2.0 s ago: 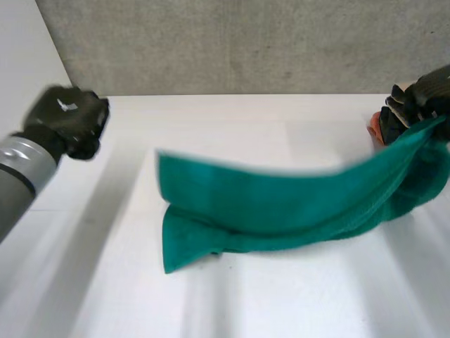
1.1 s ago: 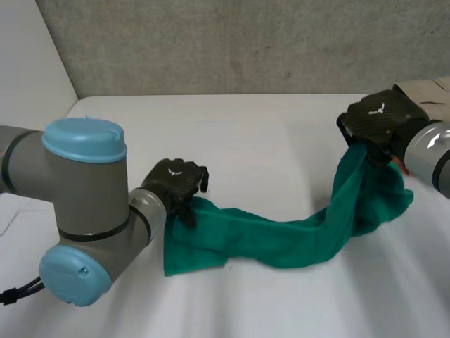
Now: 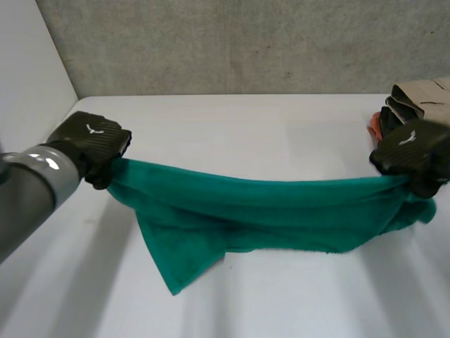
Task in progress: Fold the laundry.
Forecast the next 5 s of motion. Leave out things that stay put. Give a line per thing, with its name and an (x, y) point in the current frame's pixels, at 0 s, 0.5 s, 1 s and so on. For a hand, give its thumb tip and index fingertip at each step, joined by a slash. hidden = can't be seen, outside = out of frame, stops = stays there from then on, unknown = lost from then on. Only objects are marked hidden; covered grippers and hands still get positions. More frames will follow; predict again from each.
green towel: (260, 215) (241, 58) (242, 139) (245, 178) (247, 180) (248, 182) (251, 193) (254, 204) (257, 212) (262, 209) (275, 212)
left robot hand: (107, 182)/(122, 156) outside (129, 200)/(143, 171) (117, 204)/(132, 174) (117, 199)/(132, 168) (121, 191)/(136, 160) (126, 190)/(143, 153) (132, 189)/(150, 147) (135, 190)/(155, 140) (132, 199)/(153, 136) (132, 202)/(154, 138)
right robot hand: (418, 192)/(385, 176) outside (345, 189)/(325, 165) (351, 208)/(341, 184) (353, 221)/(345, 188) (354, 226)/(346, 185) (361, 210)/(350, 173) (367, 194)/(353, 160) (379, 192)/(360, 154) (405, 232)/(379, 181) (397, 206)/(377, 174)

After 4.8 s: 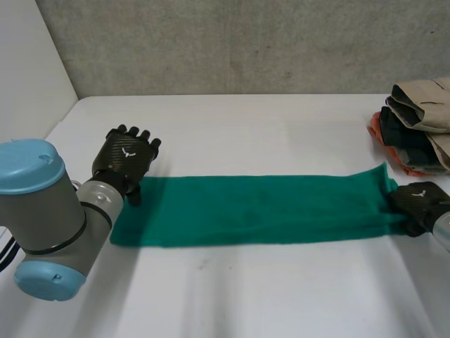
green towel: (263, 208) (294, 218) (257, 220) (257, 220) (254, 221) (250, 224) (245, 226) (244, 227) (244, 227) (243, 222) (267, 164)
left robot hand: (136, 204)/(157, 142) (127, 199)/(150, 132) (146, 184)/(167, 114) (220, 214)/(247, 155) (235, 218)/(261, 159) (210, 202)/(231, 137) (185, 187)/(201, 115) (201, 244)/(215, 178) (229, 186)/(269, 114) (262, 180)/(327, 104) (262, 164)/(323, 82)
right robot hand: (406, 230)/(389, 201) (383, 170)/(359, 134) (278, 224)/(236, 168) (314, 253)/(281, 192) (314, 255)/(284, 190) (291, 239)/(259, 169) (269, 223)/(234, 148) (277, 247)/(253, 186) (271, 271)/(240, 208) (264, 263)/(235, 206) (293, 184)/(272, 145)

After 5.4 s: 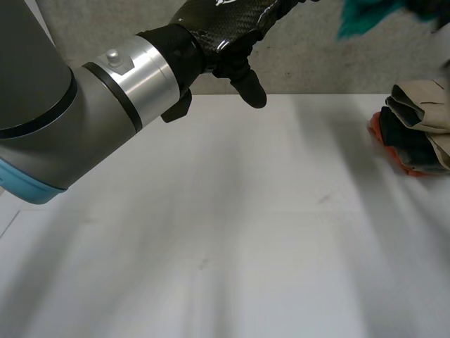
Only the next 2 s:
green towel: (378, 8) (407, 51) (436, 93) hidden hidden
left robot hand: (261, 106)/(318, 0) (265, 120)/(323, 16) (269, 134)/(328, 32) (172, 125)/(189, 30) (114, 140)/(119, 54)
right robot hand: (432, 23)/(409, 6) outside outside (365, 118)/(366, 30) (364, 131)/(361, 44)

